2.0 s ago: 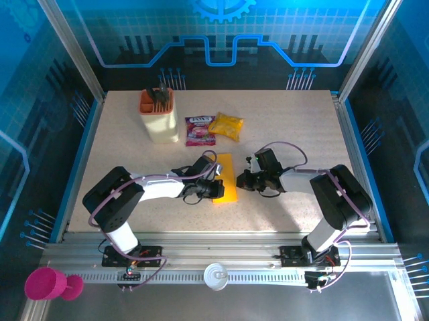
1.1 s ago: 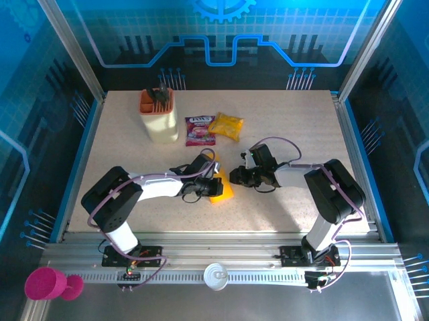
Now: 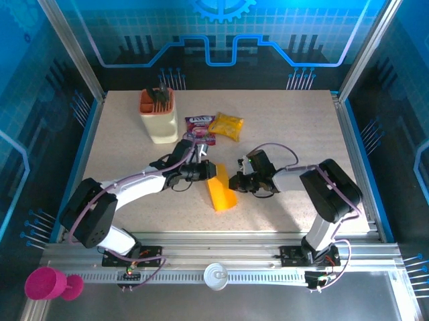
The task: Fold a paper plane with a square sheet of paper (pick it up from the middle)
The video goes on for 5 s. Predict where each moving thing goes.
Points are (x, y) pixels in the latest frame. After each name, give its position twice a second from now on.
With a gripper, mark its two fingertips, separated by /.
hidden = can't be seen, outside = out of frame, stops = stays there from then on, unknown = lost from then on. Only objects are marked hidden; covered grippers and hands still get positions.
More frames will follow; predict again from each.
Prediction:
robot's left gripper: (214, 172)/(216, 172) (207, 175)/(209, 174) (205, 176)/(208, 175) (198, 170)/(208, 168) (202, 171)/(212, 168) (213, 164)/(222, 161) (208, 158)/(221, 155) (206, 165)/(216, 164) (205, 170)/(216, 168) (201, 173)/(212, 172) (202, 173)/(212, 172)
robot's right gripper: (228, 187)/(229, 187) (227, 187)/(227, 187) (223, 187)/(223, 187) (222, 186)/(222, 186) (222, 187)/(223, 187) (224, 186)/(224, 186) (222, 184)/(222, 184) (221, 185)/(221, 185) (220, 185)/(221, 185) (220, 186)/(220, 186) (227, 175)/(229, 176)

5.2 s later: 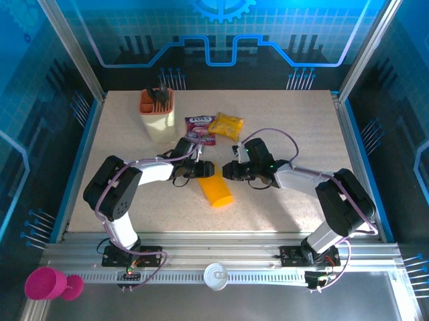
robot's left gripper: (202, 172)/(213, 171) (203, 172)/(213, 171) (203, 172)/(213, 171) (203, 172)/(213, 170) (204, 175)/(214, 171) (208, 176)/(211, 175) (208, 184)/(208, 183) (207, 185)/(207, 185) (205, 180)/(205, 180) (202, 170)/(202, 170) (197, 161)/(197, 161)
robot's right gripper: (222, 173)/(223, 174) (202, 193)/(202, 193) (208, 199)/(209, 199) stops

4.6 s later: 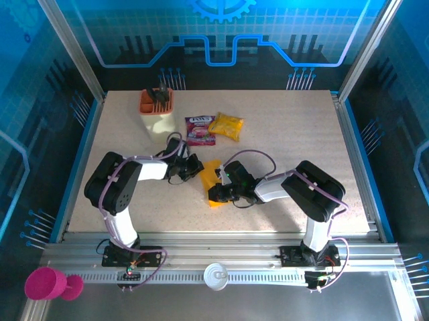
robot's left gripper: (202, 169)/(202, 169) (195, 159)/(196, 159) (206, 158)/(206, 158) (207, 172)/(207, 172) (209, 173)/(209, 173) (211, 174)/(211, 174) (212, 171)/(212, 171) (216, 169)/(220, 168) (219, 171)/(221, 171) (217, 168)/(217, 168) (214, 169)/(214, 169)
robot's right gripper: (209, 198)/(210, 198) (209, 198)/(210, 198) (209, 198)/(209, 198) (209, 198)/(209, 198) (211, 205)/(211, 205) (217, 211)/(217, 211) (239, 215)/(239, 215) (249, 196)/(251, 196) (240, 200)/(243, 201) (227, 194)/(227, 194) (210, 187)/(211, 187)

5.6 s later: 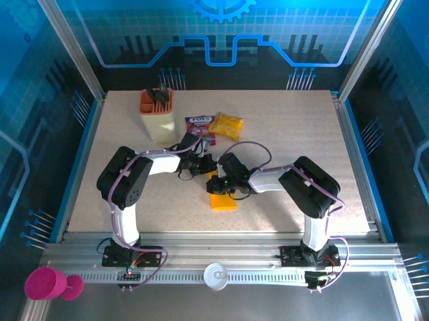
robot's left gripper: (214, 169)/(214, 169) (214, 170)/(214, 170) (214, 170)/(214, 170) (212, 160)/(217, 159) (205, 148)/(221, 147) (194, 170)/(212, 174) (195, 167)/(212, 171) (194, 167)/(212, 172) (193, 171)/(210, 175) stops
robot's right gripper: (207, 190)/(208, 190) (205, 201)/(205, 201) (206, 214)/(206, 214) (228, 200)/(228, 200) (245, 190)/(257, 192) (244, 196)/(256, 200) (236, 201)/(245, 203) (232, 203)/(238, 205) (232, 204)/(237, 205) (228, 201)/(233, 202) (230, 202)/(237, 204)

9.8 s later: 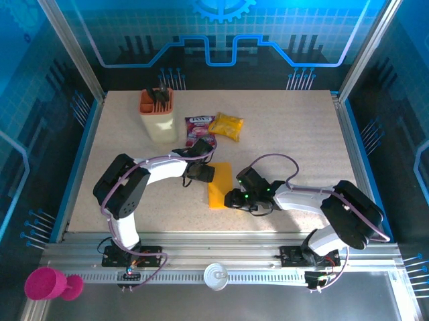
robot's left gripper: (191, 172)/(208, 176) (191, 172)/(208, 176) (191, 172)/(208, 176) (191, 172)/(208, 176) (191, 172)/(208, 176) (191, 172)/(208, 176) (191, 172)/(208, 175) (191, 172)/(207, 175) (191, 174)/(208, 177) (207, 192)/(223, 200) (217, 193)/(233, 203)
robot's right gripper: (227, 203)/(236, 205) (226, 203)/(236, 205) (226, 203)/(235, 205) (230, 204)/(235, 205) (225, 198)/(231, 200) (223, 193)/(230, 195) (223, 189)/(228, 192) (223, 184)/(227, 186) (224, 181)/(225, 182) stops

